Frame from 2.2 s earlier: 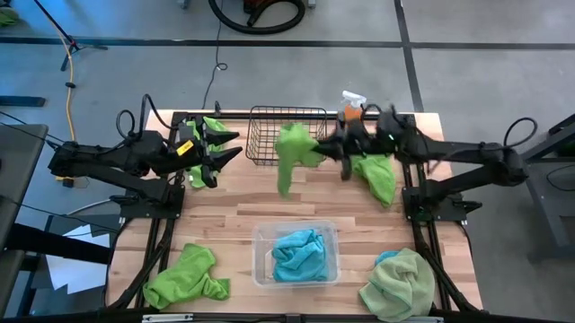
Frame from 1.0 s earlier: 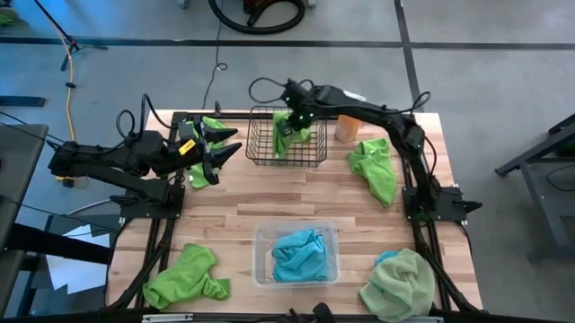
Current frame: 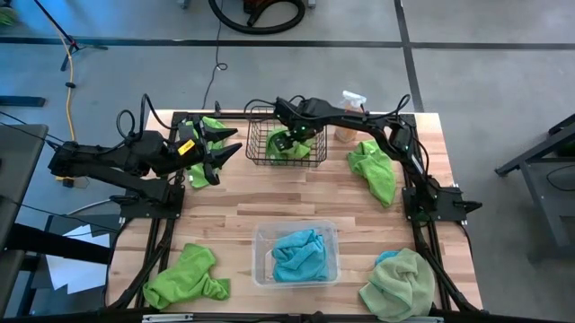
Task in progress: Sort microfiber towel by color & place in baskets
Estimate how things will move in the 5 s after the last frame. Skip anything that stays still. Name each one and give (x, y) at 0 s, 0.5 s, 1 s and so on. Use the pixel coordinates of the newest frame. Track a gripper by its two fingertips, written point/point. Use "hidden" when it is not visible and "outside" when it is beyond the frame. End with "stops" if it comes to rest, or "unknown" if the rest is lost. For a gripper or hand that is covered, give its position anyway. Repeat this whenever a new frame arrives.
pale green microfiber towel: (400, 285) (400, 285) (400, 285) (400, 285) (400, 285) (400, 285) (400, 285) (400, 285) (400, 285) (401, 285) (392, 272)
robot's right gripper: (287, 146)/(300, 140) (286, 141)/(299, 135) (280, 119)/(291, 108) (302, 140)/(310, 125) (340, 156)/(341, 141) (353, 206)/(346, 197) (381, 266)/(384, 260) (388, 295)/(399, 284) (393, 289)/(408, 280) (399, 288)/(404, 284) (389, 259)/(389, 259)

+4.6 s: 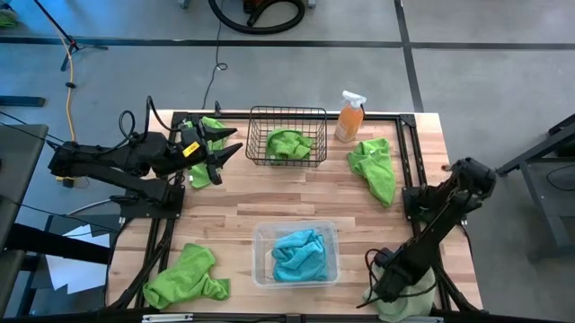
pale green microfiber towel: (402, 285) (389, 269) (375, 252) (325, 197) (291, 161) (283, 152) (284, 124) (291, 104) (291, 136) (291, 143) (291, 142)
robot's left gripper: (238, 130)/(242, 143) (237, 128)/(242, 141) (235, 125)/(241, 137) (230, 119)/(234, 132) (233, 133)/(232, 147) (236, 137)/(236, 151) stops
robot's right gripper: (399, 286)/(400, 285) (387, 253)/(387, 253) (381, 242)/(381, 241) (329, 199)/(329, 199) (299, 164)/(299, 164) (299, 164)/(299, 163) (285, 81)/(285, 81) (278, 106)/(278, 106) (289, 140)/(289, 140) (287, 140)/(290, 140) (289, 127)/(297, 125)

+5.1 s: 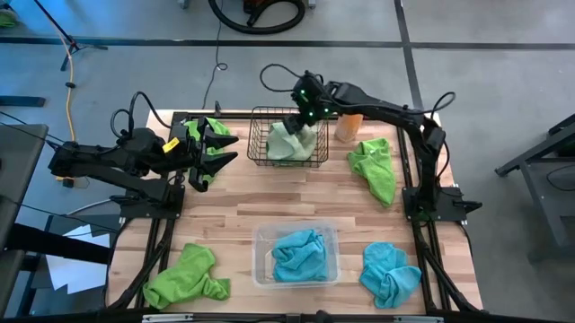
blue microfiber towel: (390, 275) (390, 275) (390, 275) (390, 275) (390, 275) (390, 275) (385, 275) (367, 251) (332, 198) (300, 167) (297, 170)
robot's right gripper: (287, 128)/(295, 124) (317, 179)/(320, 168) (346, 208)/(349, 199) (376, 265)/(379, 255) (392, 279)/(398, 269) (388, 279)/(395, 269) (392, 276)/(392, 275) (380, 254)/(380, 254) (336, 198)/(336, 198) (301, 169)/(301, 169) (301, 168)/(301, 168)

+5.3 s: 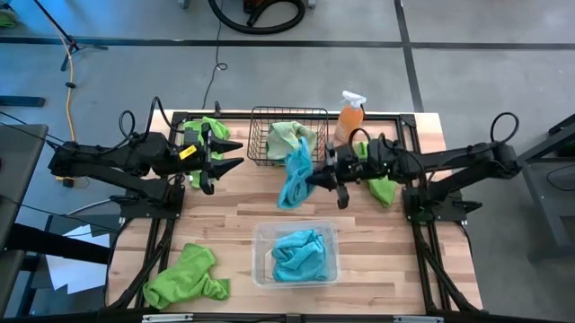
blue microfiber towel: (296, 175) (294, 219) (291, 247) (287, 252) (284, 256) (290, 254) (292, 252) (297, 249) stops
clear plastic bin: (296, 254) (296, 254) (296, 254) (296, 254) (296, 254) (298, 251) (299, 250) (303, 246) stops
robot's right gripper: (302, 179)/(302, 179) (307, 238)/(307, 238) (306, 257)/(306, 257) (304, 259)/(305, 258) (281, 257)/(281, 257) (290, 263)/(291, 263) (283, 263)/(291, 260) (287, 254)/(299, 248) (303, 217)/(316, 212) (328, 184)/(337, 176) (330, 169)/(332, 159)

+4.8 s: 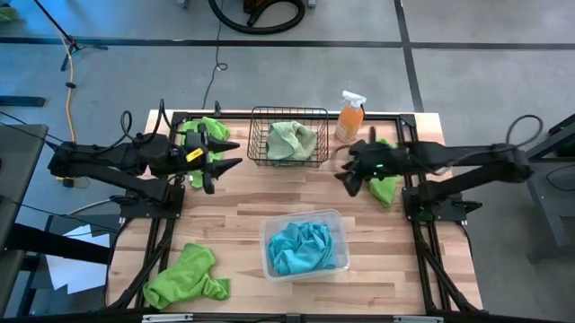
green microfiber towel: (204, 152) (204, 152) (204, 152) (204, 152) (204, 153) (204, 154) (204, 157) (205, 163) (213, 157) (229, 131) (243, 104)
robot's left gripper: (240, 146)/(242, 159) (244, 148)/(246, 160) (239, 129)/(244, 136) (193, 149)/(203, 152) (202, 145)/(212, 147) (203, 148)/(213, 149) (205, 152)/(215, 153) (208, 162)/(212, 162) (215, 160)/(215, 160) (217, 109)/(217, 109) (228, 98)/(228, 98)
robot's right gripper: (336, 176)/(342, 168) (325, 165)/(326, 152) (317, 166)/(319, 153) (317, 165)/(319, 153) stops

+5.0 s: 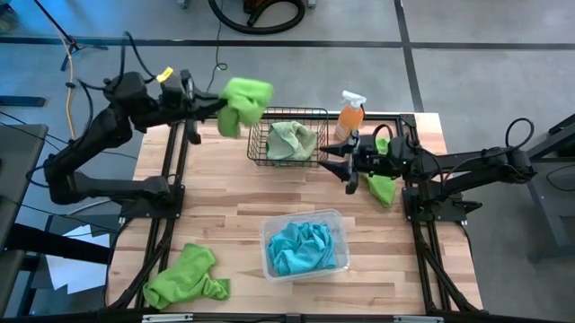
green microfiber towel: (243, 104) (267, 155) (271, 157) (270, 153) (284, 134) (293, 126) (292, 132) (290, 135) stops
robot's left gripper: (228, 98)/(228, 98) (251, 145)/(251, 145) (258, 150)/(258, 150) (258, 147)/(258, 147) (268, 135)/(268, 135) (293, 103)/(293, 103) (287, 130)/(287, 130) (285, 146)/(286, 147) (279, 137)/(288, 140) (271, 119)/(281, 125) (259, 139)/(259, 153)
robot's right gripper: (319, 161)/(320, 149) (325, 156)/(324, 143) (325, 156)/(324, 142) (325, 156)/(324, 142) (325, 155)/(324, 142) (329, 147)/(329, 132) (329, 138)/(332, 123) (328, 139)/(331, 125) (329, 139)/(332, 125) (341, 133)/(343, 120) (335, 140)/(334, 129)

